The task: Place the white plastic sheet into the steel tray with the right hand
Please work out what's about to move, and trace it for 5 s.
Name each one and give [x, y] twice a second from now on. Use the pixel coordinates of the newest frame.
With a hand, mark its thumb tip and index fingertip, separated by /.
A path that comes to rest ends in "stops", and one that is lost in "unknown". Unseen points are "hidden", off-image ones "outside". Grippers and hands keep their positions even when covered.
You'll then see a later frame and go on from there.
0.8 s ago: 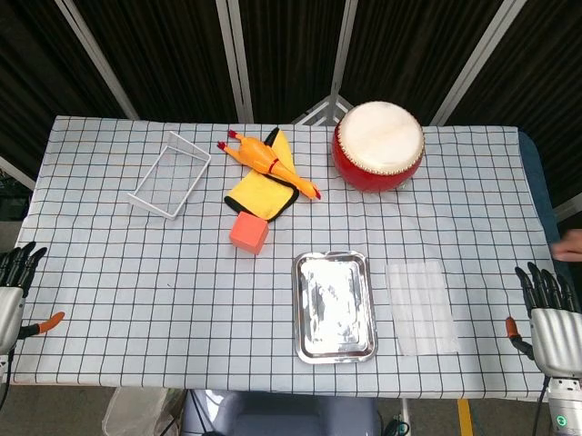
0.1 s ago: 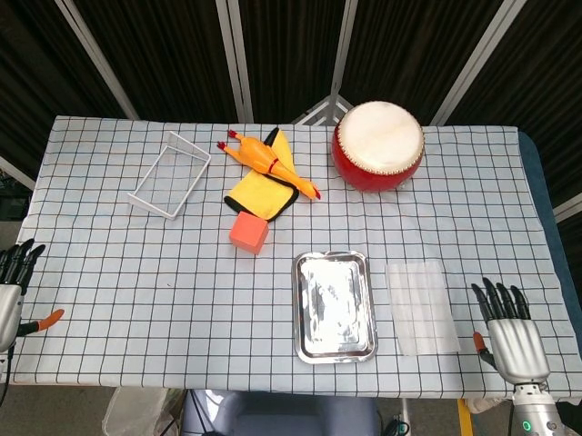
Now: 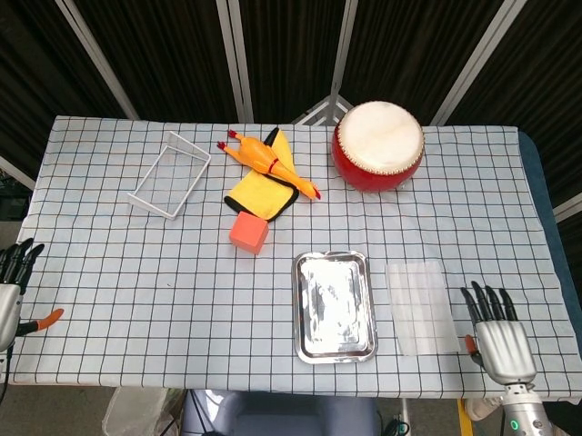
white plastic sheet: [421, 307] [421, 307] [421, 307] [421, 307] [416, 300] [412, 293] [379, 301] [348, 322] [340, 322] [336, 310] [334, 305]
right robot hand: [468, 336]/[463, 289] [457, 353]/[447, 308] [458, 353]/[449, 309] [455, 353]/[446, 309] [444, 346]/[439, 320] [435, 335]/[433, 326] [406, 334]/[407, 330] [382, 354]/[382, 350] [372, 358]/[371, 354] [364, 349]/[363, 345] [359, 348]/[354, 332]

